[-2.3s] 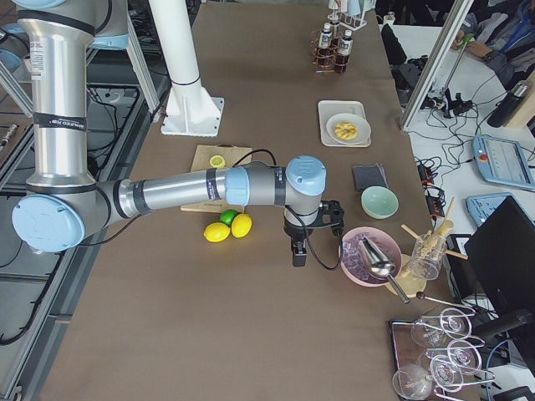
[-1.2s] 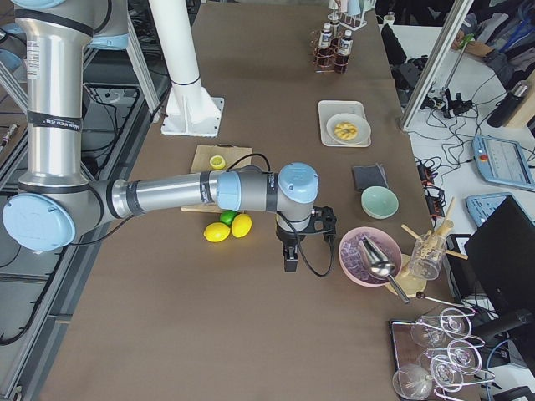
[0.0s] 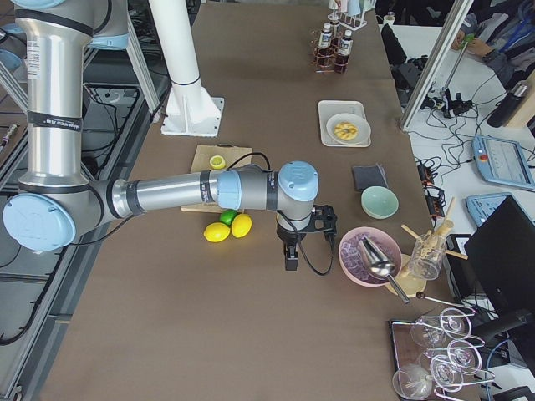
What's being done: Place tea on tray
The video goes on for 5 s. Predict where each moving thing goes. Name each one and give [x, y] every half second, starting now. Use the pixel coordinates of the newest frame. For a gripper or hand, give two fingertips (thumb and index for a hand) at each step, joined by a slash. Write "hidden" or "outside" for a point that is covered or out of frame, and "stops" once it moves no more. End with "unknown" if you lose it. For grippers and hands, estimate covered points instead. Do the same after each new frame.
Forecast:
dark tea bottle with white cap: [324, 45] [324, 45] [324, 45] [324, 45] [324, 45] [324, 45] [324, 45] [324, 45] [324, 45] [322, 37] [321, 26]
robot's left gripper: outside/[286, 2] outside/[286, 3] outside/[285, 4] outside/[302, 3] [314, 9]/[313, 16] [321, 20]/[321, 28] [324, 26]/[325, 34] [323, 27]/[324, 34] [324, 28]/[324, 32] [327, 21]/[328, 24] [325, 5]/[326, 8]

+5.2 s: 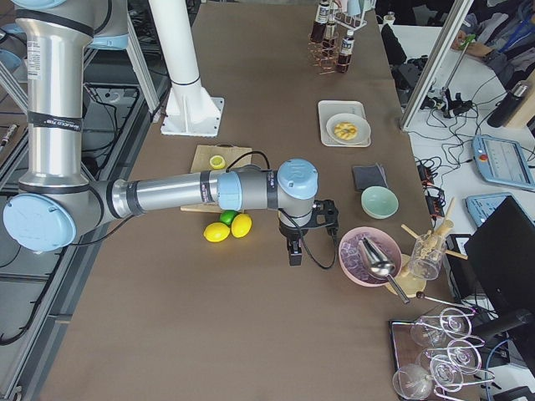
dark tea bottle with white cap: [320, 22] [310, 33] [301, 50] [292, 72] [283, 94] [277, 106] stops
robot's left gripper: [322, 1]/[322, 3] [315, 11]/[314, 14] [299, 42]/[298, 46] [288, 79]/[285, 83] [282, 90]/[279, 93] [282, 88]/[277, 95] [286, 79]/[279, 89] [299, 61]/[294, 70] [309, 44]/[303, 52] [307, 40]/[301, 47] [305, 38]/[299, 44]
robot's right gripper: [290, 232]/[293, 261] [290, 227]/[294, 256] [294, 208]/[301, 235] [301, 192]/[306, 217] [300, 189]/[306, 214] [304, 182]/[310, 207] [313, 155]/[318, 178] [313, 108]/[311, 129] [298, 74]/[293, 91] [284, 72]/[279, 87] [277, 82]/[273, 94]

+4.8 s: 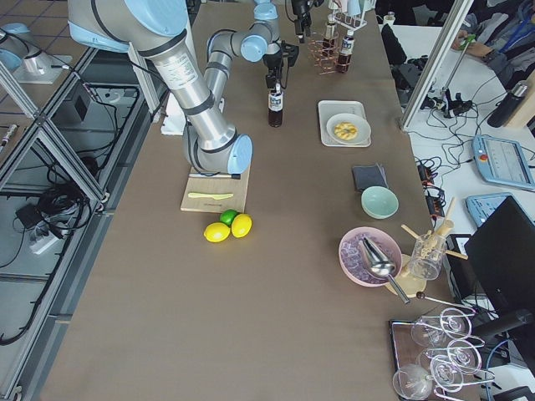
dark tea bottle with white cap: [276, 105] [280, 103] [284, 101] [306, 97] [331, 93] [351, 90] [349, 89] [347, 90] stops
hand on the left: [462, 39]/[456, 47] [462, 39]/[456, 47] [462, 39]/[456, 47] [462, 39]/[456, 47] [462, 39]/[456, 47] [462, 39]/[456, 47] [462, 39]/[456, 47] [462, 39]/[456, 47] [462, 39]/[456, 47] [462, 39]/[456, 47] [467, 31]/[461, 35]
robot's left gripper: [305, 39]/[300, 45] [304, 38]/[299, 44] [304, 38]/[299, 44] [304, 38]/[298, 44] [300, 33]/[295, 39] [301, 30]/[297, 37] [299, 27]/[295, 33] [298, 25]/[294, 32] [297, 26]/[293, 32] [299, 22]/[294, 28] outside/[301, 2]
robot's right gripper: [279, 80]/[274, 92] [276, 84]/[272, 93] [283, 82]/[281, 87] [310, 72]/[309, 77] [343, 70]/[342, 75] [354, 70]/[352, 75] [352, 69]/[350, 74] [347, 71]/[345, 75] [346, 70]/[343, 77] [346, 66]/[343, 75] [352, 103]/[354, 115]

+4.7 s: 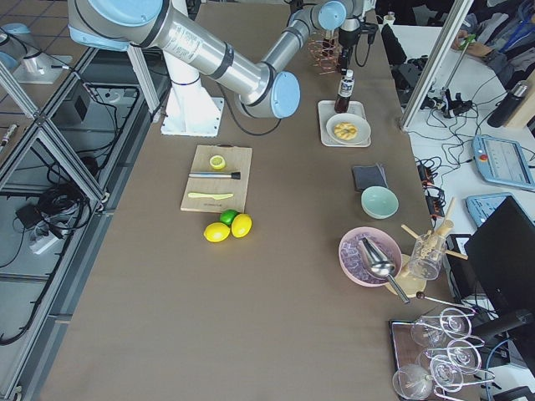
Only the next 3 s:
hand on the left: [462, 39]/[456, 47] [470, 27]/[463, 30] outside outside outside outside [466, 33]/[459, 35]
robot's left gripper: [300, 16]/[296, 22] outside outside outside outside outside outside
robot's right gripper: [348, 73]/[345, 83] [352, 121]/[356, 137] [328, 206]/[340, 230] [294, 274]/[307, 307] [287, 286]/[298, 320] [290, 278]/[302, 309] [294, 268]/[306, 297]

